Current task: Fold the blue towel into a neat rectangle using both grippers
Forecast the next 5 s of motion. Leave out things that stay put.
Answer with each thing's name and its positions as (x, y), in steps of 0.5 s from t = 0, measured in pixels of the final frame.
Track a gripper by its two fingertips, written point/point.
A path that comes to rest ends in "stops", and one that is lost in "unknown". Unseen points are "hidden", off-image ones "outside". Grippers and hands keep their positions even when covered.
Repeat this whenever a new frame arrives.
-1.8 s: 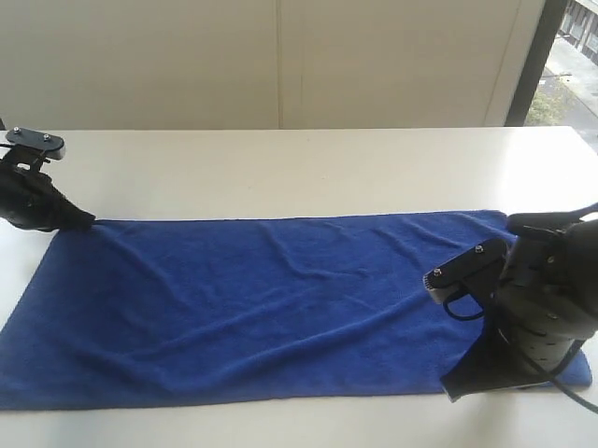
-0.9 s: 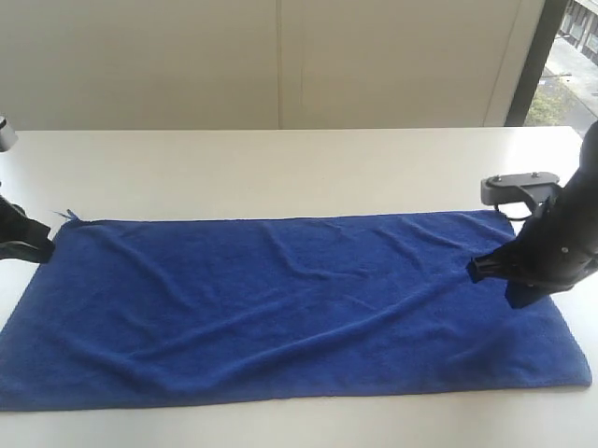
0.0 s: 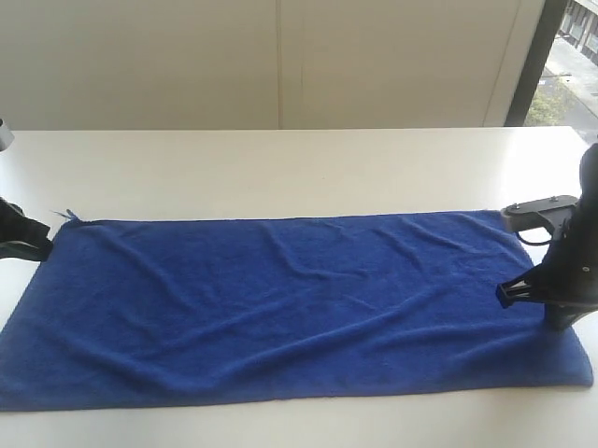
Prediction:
blue towel: (281, 308) (288, 309) (300, 312) (300, 312) (300, 312) (300, 312) (300, 313) (298, 319) (291, 328) stops
robot's left gripper: (42, 251)/(45, 251) (42, 251)/(45, 251) (42, 249)/(45, 249) (96, 285)/(98, 286) (45, 377)/(48, 377) (46, 383)/(49, 384) (41, 401)/(44, 402) (35, 410)/(38, 411) (24, 376)/(27, 378) (69, 219)/(72, 219) (85, 244)/(88, 245)
robot's right gripper: (556, 330)/(557, 330) (574, 330)/(574, 330) (595, 330)/(595, 330) (557, 306)/(557, 306) (552, 348)/(552, 348) (561, 372)/(562, 372) (569, 385)/(569, 385) (581, 402)/(582, 402) (592, 384)/(592, 384) (552, 232)/(552, 232) (512, 203)/(512, 203)

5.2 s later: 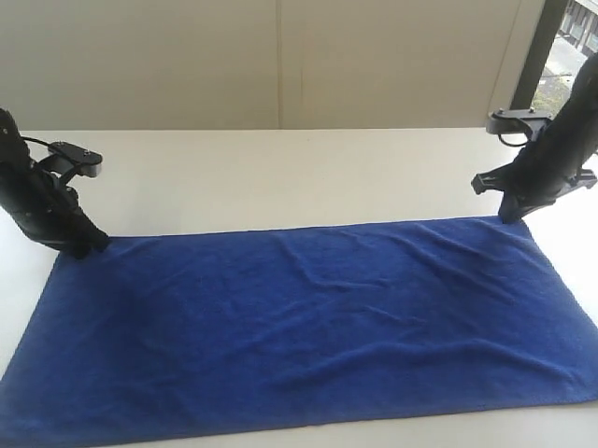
blue towel: (291, 328) (292, 324) (292, 324) (292, 324) (292, 324) (292, 324) (304, 326) (320, 328) (328, 329) stops
robot's left gripper: (84, 255)/(87, 255) (79, 251)/(82, 251) (79, 236)/(81, 237) (49, 138)/(52, 139) (40, 175)/(43, 174) (22, 309)/(26, 309) (17, 314)/(21, 314) (16, 312)/(20, 312) (16, 312)/(20, 312) (27, 302)/(31, 302) (25, 207)/(29, 207)
robot's right gripper: (503, 224)/(504, 224) (517, 233)/(517, 233) (518, 216)/(518, 216) (534, 132)/(534, 132) (500, 219)/(500, 219) (492, 262)/(492, 262) (528, 308)/(528, 308) (572, 323)/(572, 323) (579, 304)/(579, 304) (567, 259)/(568, 259) outside

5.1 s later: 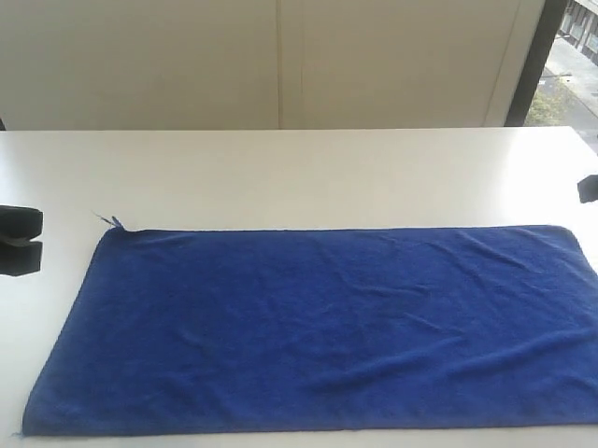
blue towel: (328, 329) (328, 329) (328, 329) (328, 329) (328, 329) (323, 329) (313, 330) (286, 332) (246, 333) (226, 333) (211, 333)
robot's left gripper: (29, 216)/(33, 217) (36, 231)/(39, 231) (37, 233)/(41, 233) (37, 233)/(41, 233) (37, 233)/(41, 233) (37, 233)/(41, 233) (40, 240)/(44, 240) (43, 248)/(47, 248) (45, 251)/(48, 252) (40, 270)/(44, 270) (28, 269)/(32, 269)
robot's right gripper: outside (592, 306)/outside (596, 298)/outside (586, 302)/outside (589, 310)/outside (594, 309)/(595, 309) (536, 272)/(537, 272) (443, 251)/(445, 250) (318, 220)/(319, 219) (218, 230)/(219, 230) (134, 224)/(135, 223)

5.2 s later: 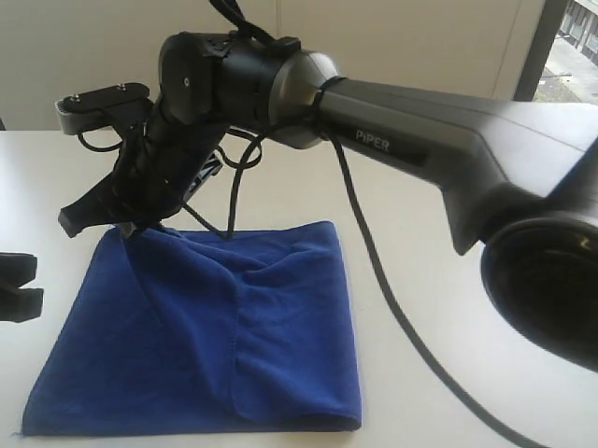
blue towel: (206, 333) (205, 333) (197, 334) (196, 334) (196, 334) (206, 333) (267, 326) stops
robot's left gripper: (24, 262)/(28, 262) outside outside outside outside outside (21, 268)/(25, 268) (106, 216)/(109, 216) (173, 227)/(174, 228) (178, 237)/(188, 256) (177, 247)/(186, 265)
robot's right gripper: (122, 231)/(124, 230) (103, 251)/(105, 250) (74, 263)/(76, 263) (64, 273)/(112, 252) (265, 217)/(272, 211) (298, 298)/(299, 298) (368, 298)/(368, 298) (310, 257)/(310, 257) (248, 306)/(248, 306) (266, 279)/(283, 263) (251, 285)/(270, 269)

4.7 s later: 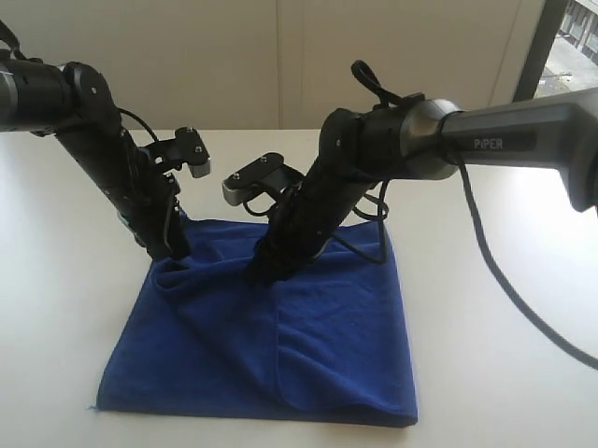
blue towel: (267, 324) (267, 324) (267, 324) (267, 326) (269, 335) (269, 337) (268, 335) stops
robot's left gripper: (179, 238)/(189, 257) (178, 239)/(187, 257) (181, 247)/(189, 266) (185, 252)/(189, 263) (186, 245)/(193, 258) (184, 259)/(195, 275) (174, 262)/(188, 276) (174, 216)/(191, 229) (200, 238)/(221, 252) (204, 240)/(211, 245) (195, 239)/(205, 246)
robot's right gripper: (258, 283)/(277, 267) (253, 299)/(272, 283) (254, 296)/(269, 283) (257, 298)/(262, 293) (251, 297)/(253, 295) (273, 247)/(296, 227) (335, 256)/(351, 244) (341, 217)/(360, 207) (305, 236)/(323, 227) stops

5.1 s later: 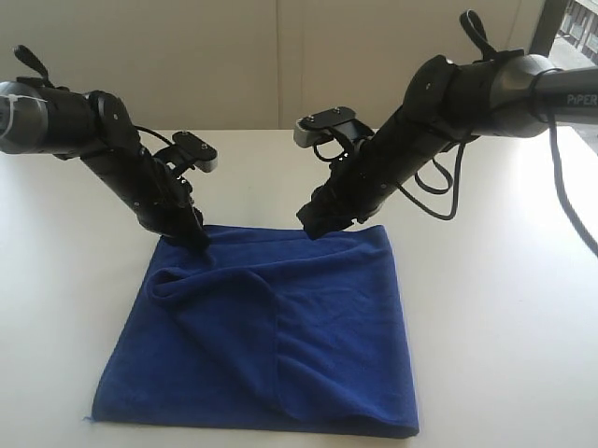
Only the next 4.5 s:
blue towel: (267, 332) (267, 332) (267, 332) (267, 332) (267, 332) (267, 332) (266, 332) (266, 332) (260, 332) (255, 331)
robot's left gripper: (191, 238)/(209, 249) (196, 240)/(204, 245) (196, 224)/(198, 225) (174, 254)/(188, 276) (157, 257)/(169, 274) (157, 273)/(164, 277) (155, 275)/(162, 279) (156, 272)/(164, 276) (148, 270)/(156, 273) (144, 268)/(151, 271)
robot's right gripper: (305, 236)/(322, 227) (305, 236)/(322, 226) (305, 247)/(323, 238) (305, 248)/(323, 239) (305, 249)/(323, 240) (267, 270)/(282, 259) (256, 289)/(270, 274) (250, 296)/(250, 296) (167, 360)/(168, 359) (102, 396)/(103, 395)

